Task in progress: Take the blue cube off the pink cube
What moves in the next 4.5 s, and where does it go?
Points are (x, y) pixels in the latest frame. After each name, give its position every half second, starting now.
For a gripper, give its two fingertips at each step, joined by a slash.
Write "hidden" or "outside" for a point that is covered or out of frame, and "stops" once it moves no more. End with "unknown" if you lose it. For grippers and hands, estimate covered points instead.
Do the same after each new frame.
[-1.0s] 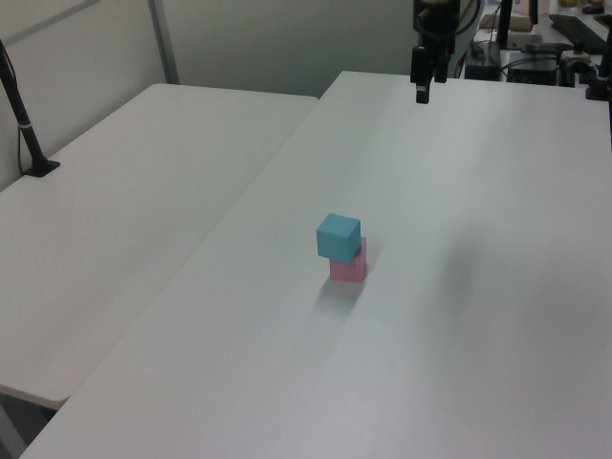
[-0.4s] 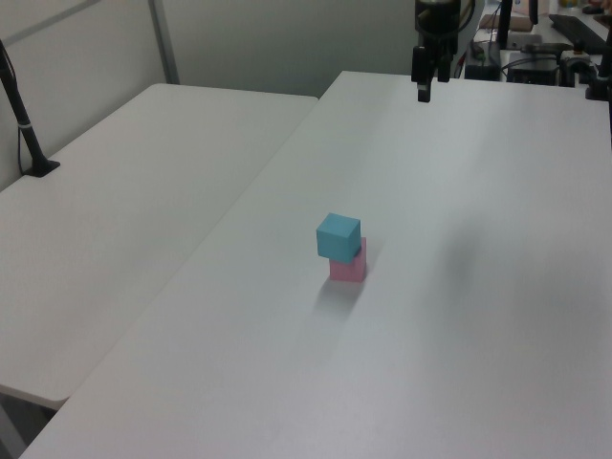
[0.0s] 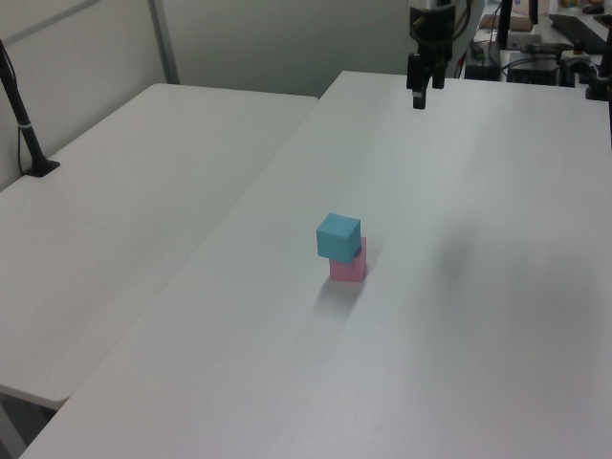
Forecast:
blue cube: (338, 238) (338, 238) (334, 240) (330, 238) (337, 238) (338, 238) (339, 227) (346, 199) (365, 194) (366, 202)
black robot gripper: (419, 107)/(438, 87) (375, 158)/(400, 138) (340, 229)/(368, 209) (330, 238)/(360, 218) (332, 217)/(363, 197) (332, 236)/(361, 215) (336, 231)/(352, 213) (345, 202)/(358, 185) (363, 194)/(375, 178) (358, 171)/(378, 147)

